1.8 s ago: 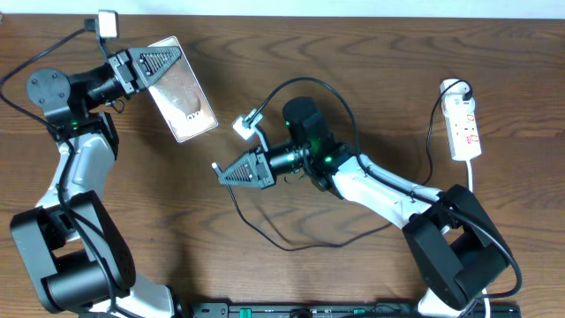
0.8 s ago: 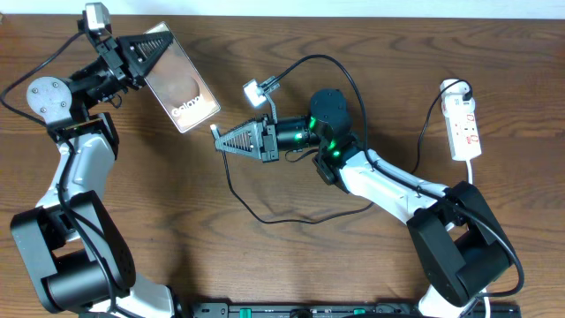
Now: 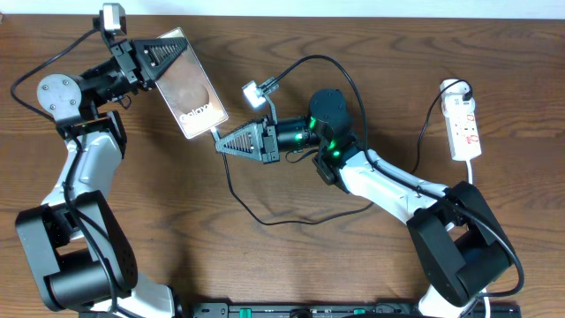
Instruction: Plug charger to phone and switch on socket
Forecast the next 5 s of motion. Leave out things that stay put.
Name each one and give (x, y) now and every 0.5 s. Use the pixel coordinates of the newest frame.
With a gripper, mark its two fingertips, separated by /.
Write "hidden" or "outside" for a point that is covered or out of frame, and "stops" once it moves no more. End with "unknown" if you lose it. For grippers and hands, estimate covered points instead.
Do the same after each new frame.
Galaxy smartphone: (190, 83) (198, 83) (198, 87) (198, 91) (198, 93) (197, 98) (195, 100) (185, 100) (183, 103) (210, 119) (228, 147)
black charger cable: (355, 212) (355, 210) (354, 210) (353, 209) (353, 209) (351, 209) (351, 209) (347, 207) (347, 207) (360, 218) (379, 242)
robot's left gripper: (186, 43)/(186, 43) (195, 43)/(195, 43) (200, 51)/(200, 51) (201, 53)/(201, 53) (200, 53)/(200, 53) (205, 61)/(205, 61) (192, 61)/(192, 61) (174, 60)/(174, 60) (187, 67)/(187, 66) (214, 82)/(214, 81) (224, 121)/(225, 120)
robot's right gripper: (218, 145)/(218, 145) (218, 147)/(218, 147) (219, 151)/(219, 151) (218, 152)/(218, 152) (217, 149)/(217, 149) (215, 145)/(221, 134) (226, 143)/(229, 130) (253, 146)/(271, 150) (294, 150)/(331, 152) (319, 144)/(360, 145) (322, 143)/(364, 145)

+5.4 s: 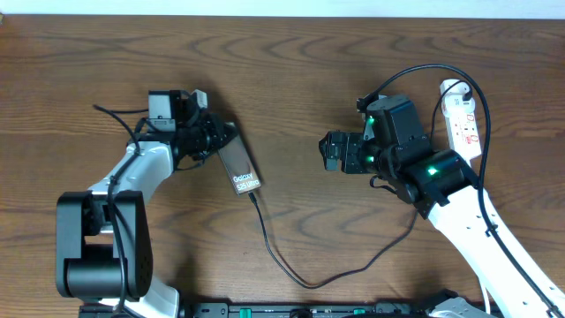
Galaxy smartphone: (237, 159) (239, 167) (239, 176) (239, 178) (238, 178) (237, 179) (232, 180) (231, 181) (233, 182) stops
robot's left gripper: (234, 132)/(235, 132) (236, 142)/(237, 141) (236, 155)/(237, 154) (235, 156)/(236, 156) (236, 159)/(239, 157) (234, 158)/(247, 149) (228, 161)/(248, 147) (219, 165)/(243, 149) (214, 168)/(240, 152) (211, 170)/(238, 153) (193, 170)/(227, 154)

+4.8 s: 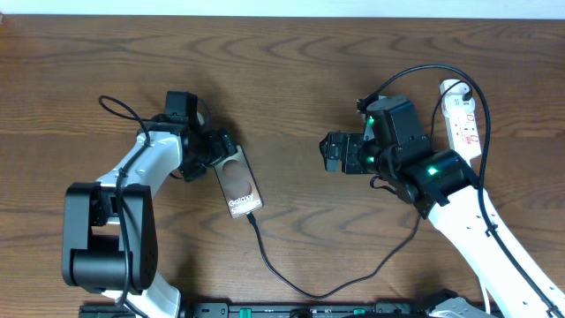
robot's left gripper: (203, 170)/(233, 152) (178, 156)/(216, 147) (166, 128)/(212, 125) stops
robot's right gripper: (323, 145)/(365, 146) (326, 145)/(369, 147) (326, 145)/(369, 147) (329, 153)/(372, 155) (330, 145)/(373, 148) (427, 112)/(458, 132) (447, 127)/(481, 140) (452, 106)/(487, 114) (440, 109)/(471, 117) (438, 106)/(469, 114) (435, 108)/(466, 118)

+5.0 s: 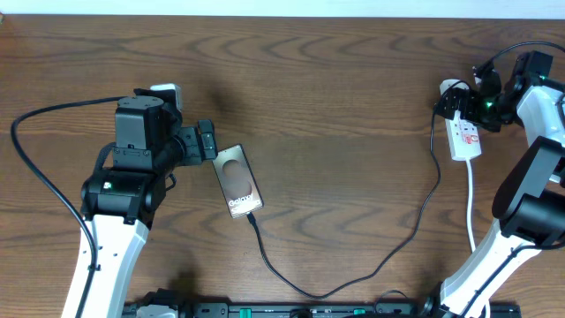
robot's right gripper: (435, 108)/(466, 118) (431, 109)/(462, 118) (434, 108)/(466, 118) (439, 103)/(472, 113) (438, 104)/(470, 114) (436, 104)/(469, 114) (434, 104)/(468, 114) (434, 103)/(467, 113) (463, 112)/(498, 128) (533, 68)/outside (537, 76)/outside

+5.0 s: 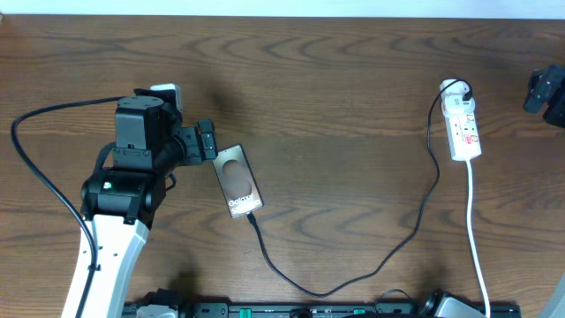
robot's left gripper: (165, 129)/(212, 126) (165, 129)/(212, 126) (165, 129)/(212, 126) (165, 129)/(212, 126) (165, 129)/(212, 126) (165, 129)/(212, 126) (165, 129)/(212, 126) (165, 129)/(212, 126) (166, 131)/(212, 128) (163, 166)/(209, 167) (151, 172)/(200, 180)

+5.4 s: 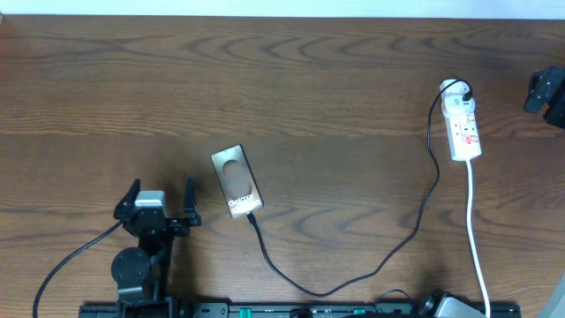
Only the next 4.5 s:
robot's right gripper: (538, 77)/outside (538, 77)/outside (538, 77)/outside (537, 78)/outside (477, 65)/(530, 73) (433, 127)/(483, 130) (427, 172)/(475, 178) (433, 178)/(483, 186) stops

